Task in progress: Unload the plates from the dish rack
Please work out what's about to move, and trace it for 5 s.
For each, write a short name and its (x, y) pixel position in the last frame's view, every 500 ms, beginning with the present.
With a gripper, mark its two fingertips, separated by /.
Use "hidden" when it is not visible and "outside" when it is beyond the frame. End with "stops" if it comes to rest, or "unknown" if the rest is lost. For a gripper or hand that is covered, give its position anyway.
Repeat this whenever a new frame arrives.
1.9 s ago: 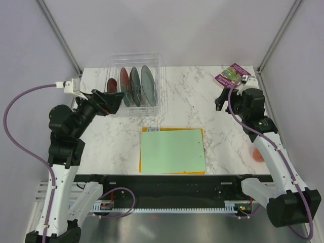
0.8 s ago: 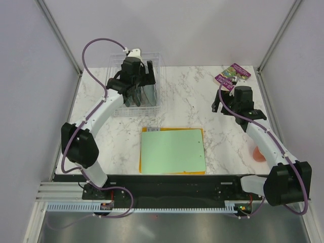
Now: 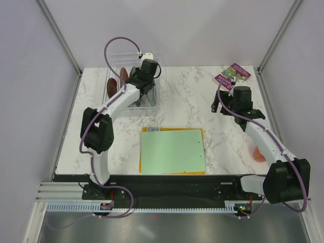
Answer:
grey-green plate: (149, 86) hidden (159, 67) (174, 86) (174, 90) (174, 89) (180, 91) (194, 80) (195, 78) (191, 79) (188, 80)
robot's left gripper: (145, 80)/(145, 80) (150, 69)/(151, 69) (151, 62)/(151, 62) (169, 88)/(169, 88) (160, 83)/(160, 83) (165, 86)/(165, 86) (169, 88)/(169, 88) (154, 83)/(166, 79) (128, 78)/(145, 76) (125, 80)/(142, 79) (122, 81)/(140, 79)
robot's right gripper: (212, 106)/(229, 108) (211, 106)/(228, 108) (202, 93)/(216, 95) (195, 84)/(206, 87) (200, 89)/(209, 94) (196, 89)/(202, 93) (194, 93)/(194, 93) (209, 80)/(209, 80) (206, 80)/(206, 80) (198, 77)/(204, 82) (196, 83)/(207, 89)

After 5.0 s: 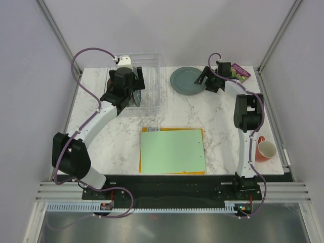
dark teal plate: (135, 87) (135, 87) (135, 87) (139, 83) hidden (162, 73) (177, 87) (174, 85) (189, 73) (190, 75) (189, 78)
robot's left gripper: (122, 81)/(140, 79) (126, 83)/(141, 81) (129, 82)/(129, 82) (135, 79)/(136, 79) (134, 64)/(135, 65) (150, 67)/(151, 67) (165, 82)/(166, 82) (158, 81)/(165, 79) (127, 75)/(144, 72) (116, 77)/(134, 75) (115, 79)/(132, 77)
robot's right gripper: (196, 83)/(206, 89) (207, 77)/(221, 82) (208, 81)/(223, 86) (208, 85)/(223, 90) (206, 84)/(221, 89) (191, 78)/(201, 82) (184, 82)/(190, 86) (187, 84)/(187, 85) (204, 71)/(205, 71) (200, 78)/(200, 78) (195, 76)/(203, 82)

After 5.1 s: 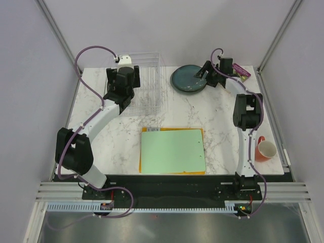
red plate with teal flower: hidden hidden hidden hidden (131, 74) (157, 84) (166, 86) (170, 79) (187, 70) (191, 76) (193, 77)
robot's left gripper: (114, 79)/(132, 77) (112, 84)/(128, 83) (121, 82)/(121, 82) (120, 78)/(120, 78) (121, 68)/(121, 68) (145, 82)/(146, 82) (154, 84)/(155, 84) (147, 80)/(156, 77) (122, 77)/(138, 73) (108, 82)/(125, 79) (106, 83)/(123, 79)
robot's right gripper: (195, 76)/(205, 83) (203, 75)/(217, 78) (203, 74)/(218, 78) (199, 81)/(214, 84) (188, 81)/(202, 84) (176, 81)/(185, 84) (173, 84)/(180, 88) (177, 81)/(177, 81) (198, 71)/(198, 72) (204, 73)/(204, 74) (204, 74)/(207, 78)

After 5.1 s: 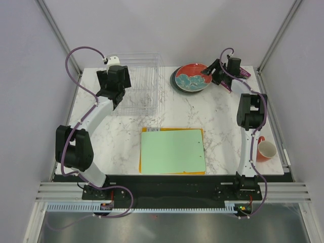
small dark red floral plate: hidden hidden hidden (112, 91) (113, 91) (114, 92) (114, 82) (125, 74) (150, 78) (161, 80) (173, 77)
robot's left gripper: (106, 83)/(123, 79) (105, 85)/(122, 81) (103, 88)/(119, 85) (100, 90)/(115, 86) (104, 87)/(106, 86) (106, 87)/(106, 87) (102, 78)/(102, 78) (112, 69)/(112, 69) (138, 78)/(138, 78) (145, 82)/(145, 82) (132, 84)/(143, 79)
robot's right gripper: (202, 72)/(208, 79) (197, 71)/(208, 76) (197, 76)/(209, 81) (202, 81)/(216, 84) (207, 75)/(222, 79) (208, 78)/(223, 82) (206, 82)/(221, 86) (192, 78)/(205, 81) (169, 83)/(179, 86) (168, 83)/(168, 83) (194, 72)/(194, 72)

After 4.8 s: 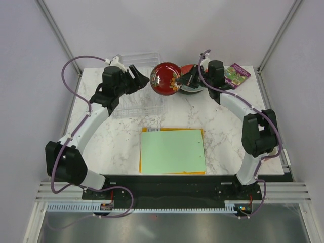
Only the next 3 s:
small dark red floral plate: (166, 78) (187, 73) (192, 75) (193, 78) stops
robot's left gripper: (138, 84)/(148, 79) (126, 89)/(138, 85) (120, 97)/(132, 93) (115, 102)/(128, 98) (113, 106)/(127, 104) (110, 115)/(127, 114) unknown
robot's right gripper: (178, 80)/(178, 80) (202, 71)/(202, 71) (200, 79)/(201, 80) (199, 76)/(211, 82) (204, 86)/(223, 87) (216, 114)/(235, 116) unknown

